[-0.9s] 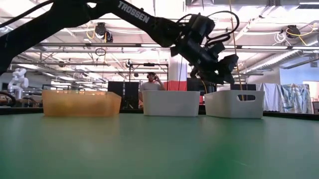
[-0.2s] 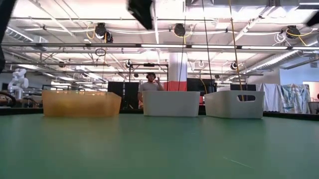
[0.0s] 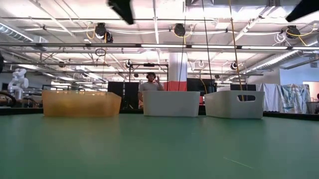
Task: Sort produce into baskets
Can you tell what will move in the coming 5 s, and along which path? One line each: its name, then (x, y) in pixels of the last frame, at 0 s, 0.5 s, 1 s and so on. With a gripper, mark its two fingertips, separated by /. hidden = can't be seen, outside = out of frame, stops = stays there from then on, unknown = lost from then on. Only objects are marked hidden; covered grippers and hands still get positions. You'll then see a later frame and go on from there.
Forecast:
robot's left gripper: (135, 25)/(138, 24) (103, 42)/(105, 39) (91, 42)/(90, 33) (89, 52)/(87, 43) (89, 54)/(87, 45) (88, 59)/(85, 50) stops
robot's right gripper: (295, 16)/(289, 22) outside/(274, 10) (279, 39)/(278, 40) (263, 36)/(263, 36) (241, 69)/(241, 69) (239, 72)/(239, 72) (242, 76)/(242, 76) (243, 80)/(243, 80) stops

